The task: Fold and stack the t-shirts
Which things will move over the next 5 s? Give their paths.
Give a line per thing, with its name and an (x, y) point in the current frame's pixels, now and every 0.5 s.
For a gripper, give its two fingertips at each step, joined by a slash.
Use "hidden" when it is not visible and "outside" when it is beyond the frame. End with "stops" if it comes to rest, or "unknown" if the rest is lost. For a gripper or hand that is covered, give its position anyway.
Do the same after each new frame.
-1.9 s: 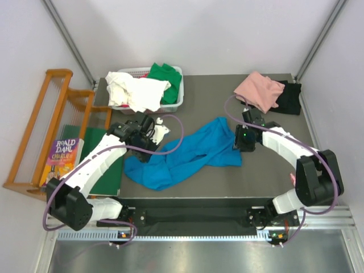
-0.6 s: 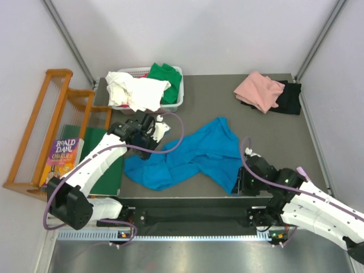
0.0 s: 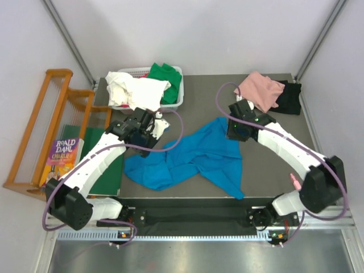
blue t-shirt: (191, 159) (191, 159) (191, 159) (191, 159) (191, 159) (202, 155) (221, 149) (220, 150) stops
robot's left gripper: (147, 153)/(148, 155) (145, 154)/(147, 155) (145, 154)/(147, 155) (145, 155)/(147, 156) (145, 155)/(147, 156) (145, 155)/(147, 156) (146, 154)/(148, 156) (163, 149)/(167, 152) (175, 142)/(180, 146) (178, 153)/(181, 156) (171, 152)/(171, 152)
robot's right gripper: (227, 137)/(233, 138) (226, 124)/(232, 125) (228, 135)/(233, 136) (228, 131)/(233, 132) (227, 133)/(230, 133) (238, 129)/(238, 129) (262, 116)/(262, 116) (247, 122)/(247, 122) stops

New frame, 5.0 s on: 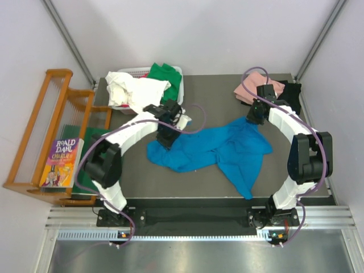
robot's left gripper: (169, 150)/(169, 150) (140, 159)/(145, 166) (145, 150)/(152, 158) (156, 157)/(159, 160) (159, 161)/(162, 164) (154, 160)/(163, 168) (159, 162)/(164, 166) (161, 161)/(162, 162) (157, 164)/(161, 170) (161, 157)/(169, 166) (166, 159)/(168, 162)

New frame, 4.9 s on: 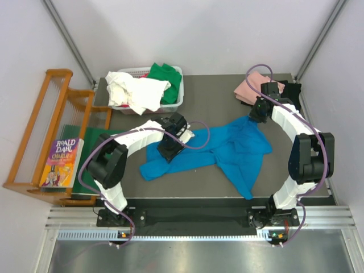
blue t-shirt: (213, 151) (213, 151) (210, 153) (208, 155) stops
robot's left gripper: (165, 158)/(169, 162) (167, 162)/(167, 162) (157, 188)/(158, 191) (164, 166)/(168, 174) (161, 158)/(166, 163) (152, 155)/(157, 158) (144, 154)/(149, 157) (142, 147)/(147, 150) (140, 148)/(146, 151) (141, 158)/(147, 160) (144, 153)/(150, 155)

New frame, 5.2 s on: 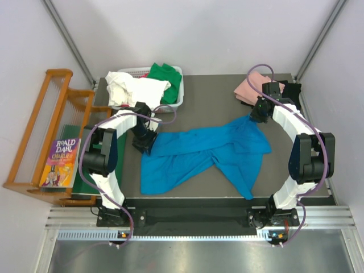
robot's left gripper: (144, 153)/(150, 155) (146, 153)/(148, 154) (147, 154)/(147, 154) (138, 150)/(150, 155) (147, 150)/(159, 157) (147, 155)/(158, 161) (147, 155)/(158, 161) (149, 153)/(159, 158) (149, 153)/(158, 157) (146, 153)/(155, 158) (143, 155)/(148, 158)

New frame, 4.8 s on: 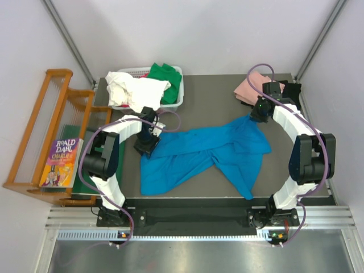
robot's left gripper: (142, 155)/(148, 158) (143, 155)/(147, 158) (142, 155)/(147, 158) (140, 153)/(146, 157) (137, 149)/(146, 154) (140, 150)/(145, 153) (143, 151)/(145, 153) (142, 151)/(145, 153) (142, 151)/(146, 153) (144, 150)/(146, 151) (144, 148)/(144, 148)

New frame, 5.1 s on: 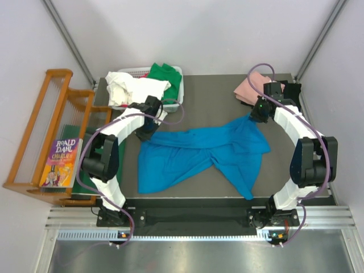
blue t-shirt: (204, 154) (201, 143) (211, 155) (208, 172) (204, 166) (203, 155) stops
robot's left gripper: (143, 141)/(143, 141) (123, 113)/(123, 113) (91, 110)/(91, 110) (116, 130)/(116, 130) (130, 121)/(130, 121) (129, 112)/(129, 112) (130, 114)/(130, 114) (130, 118)/(130, 118) (130, 119)/(130, 119) (131, 118)/(131, 118) (133, 123)/(133, 123)
robot's right gripper: (250, 119)/(250, 119) (272, 109)/(272, 109) (317, 128)/(317, 128) (288, 117)/(288, 117) (257, 115)/(257, 115) (259, 102)/(259, 102) (253, 109)/(253, 109) (252, 108)/(252, 108) (258, 104)/(258, 104) (257, 116)/(257, 116) (257, 120)/(257, 120)

